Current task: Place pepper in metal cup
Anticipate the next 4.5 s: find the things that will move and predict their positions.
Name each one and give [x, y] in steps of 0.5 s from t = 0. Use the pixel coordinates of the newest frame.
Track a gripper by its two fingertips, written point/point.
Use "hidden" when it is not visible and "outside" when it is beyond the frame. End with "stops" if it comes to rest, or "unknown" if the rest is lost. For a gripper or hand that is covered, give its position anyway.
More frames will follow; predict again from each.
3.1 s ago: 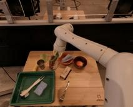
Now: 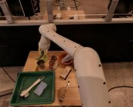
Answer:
green chili pepper: [41, 56] [39, 57] [38, 58] [36, 59] [35, 60] [34, 61] [34, 62] [35, 62] [36, 61] [36, 61]
robot's right gripper: [42, 55]/[40, 55] [40, 56]/[39, 56] [39, 58]/[38, 57] [38, 59]/[37, 59] [37, 60]/[35, 60] [36, 62]/[35, 61] [36, 63]/[35, 62] [36, 63]/[35, 62] [36, 62]/[35, 61] [37, 64]/[34, 60]

